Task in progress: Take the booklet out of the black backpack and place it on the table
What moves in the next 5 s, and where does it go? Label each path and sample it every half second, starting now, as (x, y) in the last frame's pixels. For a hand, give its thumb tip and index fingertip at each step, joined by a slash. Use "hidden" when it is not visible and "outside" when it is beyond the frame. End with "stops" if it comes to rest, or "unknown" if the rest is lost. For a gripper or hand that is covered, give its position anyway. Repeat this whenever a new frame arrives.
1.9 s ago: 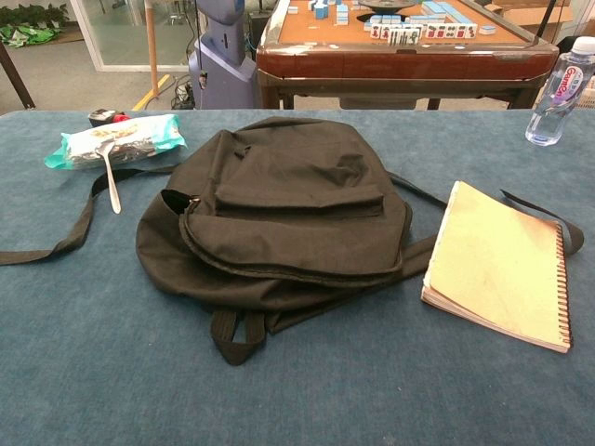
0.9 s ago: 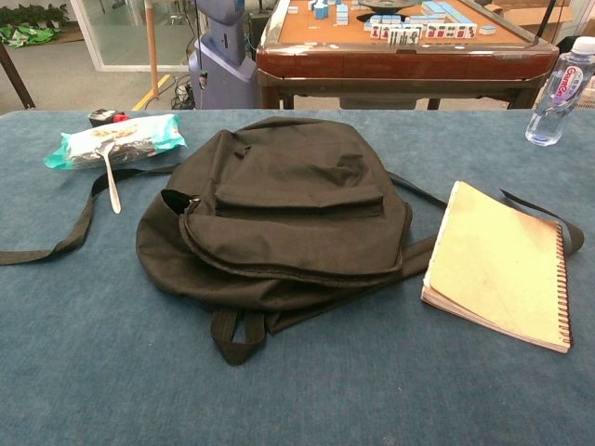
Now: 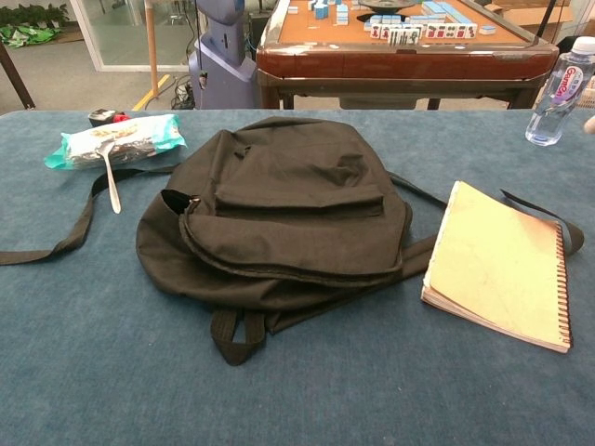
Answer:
black backpack: (276, 221) (276, 221) (276, 221) (276, 221) (275, 220) (275, 220) (275, 220) (275, 220) (275, 219) (277, 201) (281, 196)
left robot hand: outside outside outside outside outside outside outside outside outside (61, 168)/(115, 76) (175, 181)/(222, 113)
right robot hand: (593, 223)/(586, 129) (511, 267)/(441, 180) (379, 284)/(319, 210) (314, 297)/(252, 203) (311, 260)/(260, 167) (310, 239)/(264, 148) (313, 226)/(270, 137) (297, 198)/(279, 152) (290, 159)/(282, 127) (312, 114)/(311, 86) (329, 103)/(330, 78)

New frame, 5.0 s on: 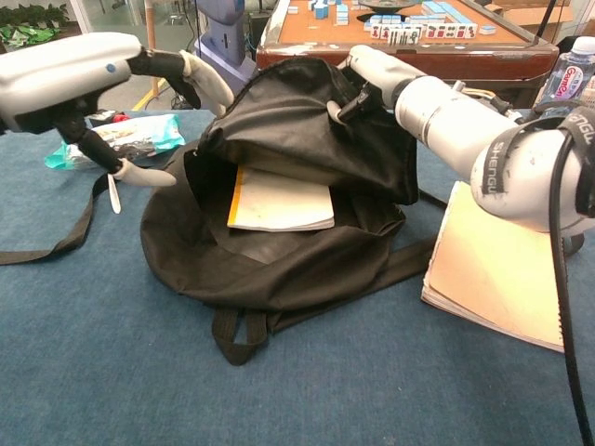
black backpack: (281, 196) (279, 201) (278, 200) (277, 202) (277, 203) (278, 203) (279, 201) (281, 200) (280, 201) (276, 216) (276, 220)
white and yellow booklet: (282, 196) (282, 196) (282, 196) (282, 196) (282, 196) (284, 194) (284, 185) (262, 158) (208, 115) (67, 45) (91, 88)
left robot hand: (175, 181)/(222, 113) (219, 215)/(255, 164) (223, 240)/(256, 194) (228, 233)/(254, 192) (234, 232)/(256, 192) (244, 211)/(244, 192) (247, 185)/(239, 180) (218, 144)/(211, 135) (147, 77)/(139, 63) (0, 0)/(0, 0) (51, 42)/(48, 33)
right robot hand: (329, 103)/(330, 78) (324, 113)/(323, 86) (318, 110)/(316, 83) (315, 111)/(313, 85) (316, 115)/(314, 87) (319, 115)/(317, 88) (324, 112)/(323, 85) (330, 112)/(330, 85) (329, 117)/(331, 90) (301, 152)/(299, 124) (305, 178)/(272, 110)

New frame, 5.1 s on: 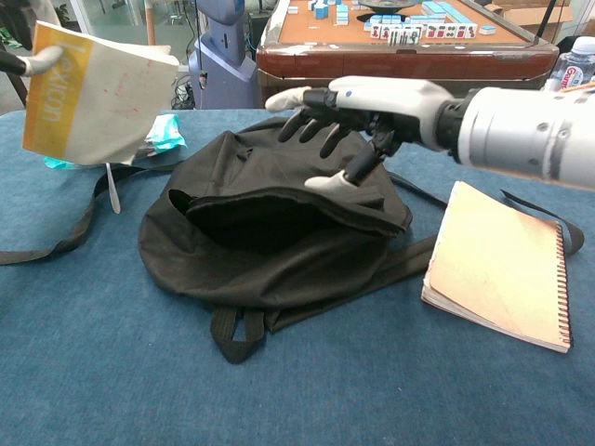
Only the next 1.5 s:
white and yellow booklet: (96, 97) (139, 151) (151, 189) (151, 198)
left robot hand: (61, 50)/(58, 40) (125, 123)/(120, 112) (98, 160)/(108, 92) outside
right robot hand: (306, 183)/(267, 107) (420, 140)/(380, 59) (526, 148)/(493, 70) outside

